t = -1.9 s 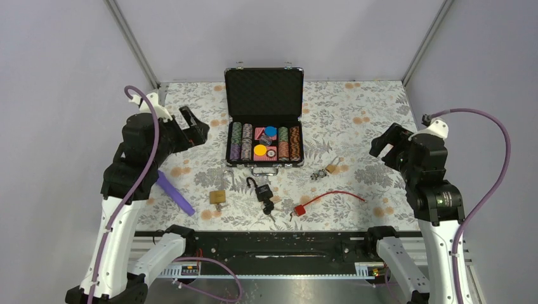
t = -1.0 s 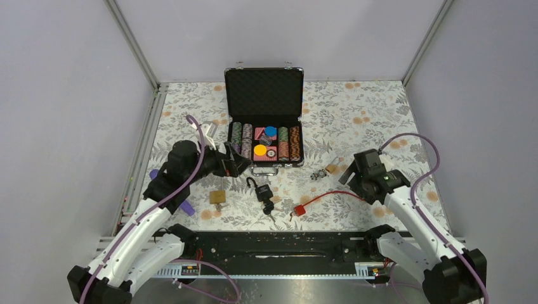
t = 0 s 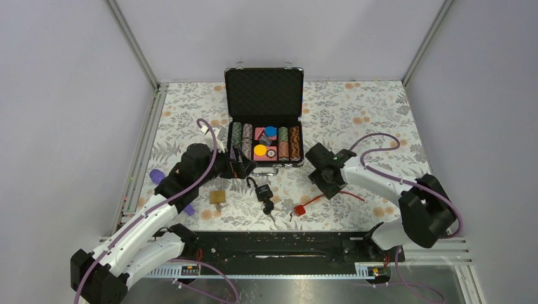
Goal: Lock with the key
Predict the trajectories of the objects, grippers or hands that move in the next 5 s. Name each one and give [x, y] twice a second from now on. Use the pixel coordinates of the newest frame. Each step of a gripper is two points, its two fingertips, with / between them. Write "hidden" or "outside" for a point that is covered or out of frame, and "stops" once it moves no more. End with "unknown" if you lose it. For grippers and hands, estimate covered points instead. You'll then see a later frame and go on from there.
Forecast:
red cable lock: [321, 202] [321, 202] [320, 200] [317, 193] [319, 190] [319, 190] [312, 181] [292, 152] [274, 148] [265, 157] [264, 161]
small keys of the red lock: [291, 216] [291, 216] [293, 215] [301, 211] [305, 209] [306, 209] [297, 202] [272, 180] [250, 174] [237, 177] [234, 179]
robot's left gripper: [236, 162]/[256, 163] [232, 162]/[253, 163] [235, 165]/[256, 167] [261, 175]/[278, 177] [298, 184]/[307, 188] [312, 189]/[317, 192] [316, 192]/[317, 192] [286, 170]/[287, 171] [263, 156]/[263, 158] [253, 162]/[254, 164] [251, 167]/[251, 168]
robot's right gripper: [315, 183]/[326, 194] [312, 193]/[319, 201] [317, 200]/[317, 200] [320, 186]/[320, 186] [324, 183]/[324, 183] [322, 181]/[322, 181] [319, 180]/[323, 183] [315, 165]/[337, 165] [303, 143]/[325, 126] [299, 161]/[311, 138] [301, 162]/[306, 150]

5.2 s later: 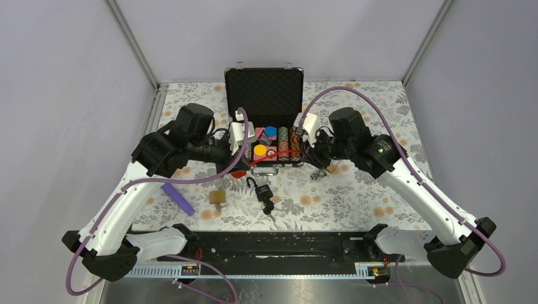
red cable lock: [263, 162] [267, 148] [275, 132] [275, 132] [277, 135] [274, 136] [272, 138] [269, 136] [254, 142] [251, 140] [251, 138]
small keys of the red lock: [233, 180] [246, 175] [257, 157] [260, 158] [262, 160] [255, 162] [253, 166] [260, 163] [262, 168] [263, 166] [265, 162]
robot's left gripper: [250, 166]/[251, 167] [260, 162]/[260, 163] [260, 147]/[270, 163] [258, 146]/[268, 161] [264, 148]/[269, 161] [263, 152]/[266, 165] [261, 161]/[261, 167] [265, 158]/[265, 163] [265, 163]/[265, 169] [265, 159]/[266, 165] [265, 155]/[266, 160]
robot's right gripper: [302, 159]/[305, 154] [289, 147]/[289, 147] [290, 134]/[290, 134] [294, 139]/[294, 139] [295, 140]/[295, 140] [293, 143]/[293, 143] [292, 143]/[293, 143] [280, 140]/[280, 140] [255, 143]/[255, 143] stops

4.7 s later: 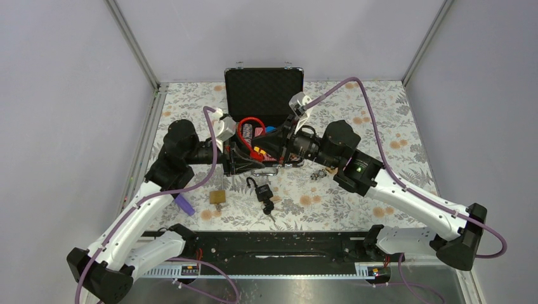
red cable lock: [251, 139] [251, 137] [250, 136] [249, 131] [251, 130] [254, 136] [256, 142] [255, 142] [255, 142] [255, 136] [252, 120]
small keys of the red lock: [263, 165] [266, 161] [268, 158] [268, 154] [269, 154] [269, 162] [267, 170] [264, 170] [262, 170] [265, 164] [266, 149]
robot's left gripper: [265, 159]/[266, 164] [265, 154]/[266, 159] [263, 151]/[264, 155] [263, 151]/[265, 154] [264, 150]/[266, 153] [263, 147]/[265, 148] [263, 146]/[268, 152] [265, 151]/[268, 155] [265, 154]/[267, 156] [267, 148]/[268, 149] [266, 121]/[266, 121]
robot's right gripper: [252, 140]/[252, 140] [252, 141]/[253, 141] [251, 140]/[251, 140] [252, 137]/[252, 137] [255, 137]/[255, 137] [259, 142]/[259, 142] [257, 144]/[257, 144] [256, 146]/[256, 146] [256, 146]/[256, 146] [260, 141]/[276, 140] [263, 149]/[271, 149]

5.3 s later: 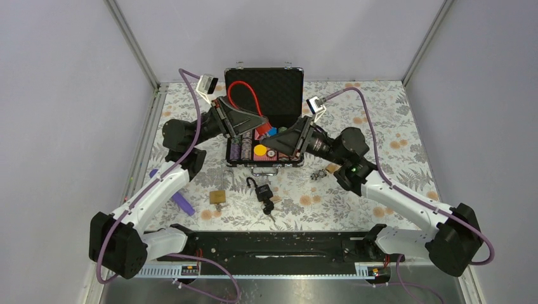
red cable lock: [250, 108] [250, 107] [250, 106] [250, 107] [246, 109] [246, 110] [246, 111] [245, 109] [245, 107] [245, 109] [245, 118]
robot's left gripper: [267, 117]/[266, 117] [266, 116]/[265, 117] [266, 117]/[265, 118] [264, 117]/[266, 116] [258, 119]/[261, 118] [262, 123]/[263, 124] [262, 122]/[263, 124] [260, 121]/[263, 126] [257, 127]/[260, 130] [257, 129]/[258, 130] [258, 139]/[259, 140]
robot's right gripper: [263, 140]/[263, 139] [264, 136]/[261, 135] [260, 135]/[260, 135] [263, 133]/[263, 133] [265, 155]/[278, 144] [259, 150]/[265, 142] [254, 145]/[257, 141] [250, 140]/[250, 140] [248, 138]/[248, 138] [250, 143]/[250, 143] [255, 153]/[255, 153]

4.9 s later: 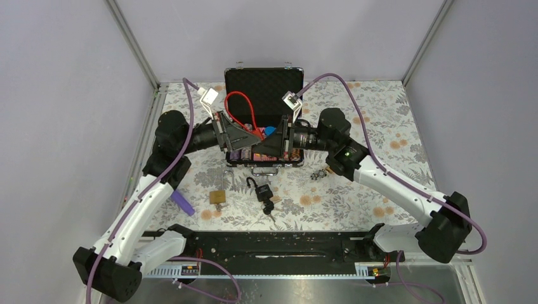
red cable lock: [245, 116] [243, 123] [236, 118] [235, 118] [234, 119] [234, 119] [235, 122] [235, 124] [241, 128] [242, 132] [243, 135]
small keys of the red lock: [261, 144] [260, 149] [255, 143] [255, 142] [255, 143] [256, 144] [256, 146] [256, 148] [261, 152] [260, 156] [260, 160]
robot's left gripper: [258, 135]/[259, 136] [256, 142]/[257, 144] [254, 141]/[255, 142] [243, 119]/[245, 120] [248, 138]/[250, 141] [251, 134]/[252, 138] [252, 135]/[252, 139] [251, 139]/[252, 142] [254, 145]/[255, 147] [252, 152]/[254, 155] [252, 150]/[254, 152]
robot's right gripper: [253, 150]/[253, 150] [255, 156]/[255, 156] [254, 156]/[254, 155] [259, 171]/[263, 164] [250, 154]/[253, 145] [247, 153]/[248, 150] [247, 152]/[248, 147] [249, 152]/[249, 152] [256, 160]/[256, 159] [255, 167]/[255, 167] [256, 166]/[256, 166]

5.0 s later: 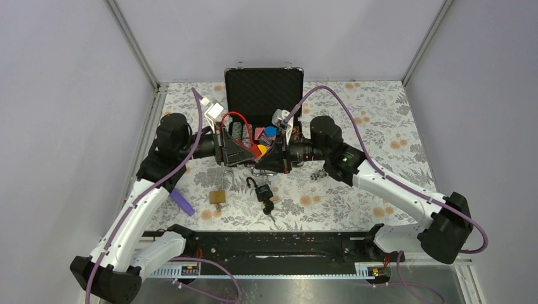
red cable lock: [243, 135] [240, 133] [235, 125] [235, 130] [235, 132] [233, 127] [231, 122] [229, 119] [227, 117] [241, 126] [291, 157]
small keys of the red lock: [260, 160] [260, 156] [258, 147] [257, 153] [258, 154] [256, 150] [254, 146] [255, 155] [258, 167] [272, 179] [312, 190]
robot's left gripper: [252, 150]/[254, 152] [252, 147]/[253, 149] [249, 137]/[250, 140] [249, 143]/[249, 147] [249, 145]/[249, 149] [249, 143]/[250, 148] [253, 138]/[254, 147] [251, 132]/[251, 135] [252, 135]/[253, 137] [249, 131]/[251, 134] [305, 174]/[308, 176]
robot's right gripper: [256, 167]/[256, 166] [256, 162]/[256, 161] [254, 173]/[256, 160] [253, 170]/[256, 153] [248, 158]/[249, 150] [247, 154]/[247, 154] [244, 148]/[244, 148] [243, 147]/[243, 147] [250, 158]/[250, 158] [268, 168]/[268, 168] [332, 167]/[332, 167]

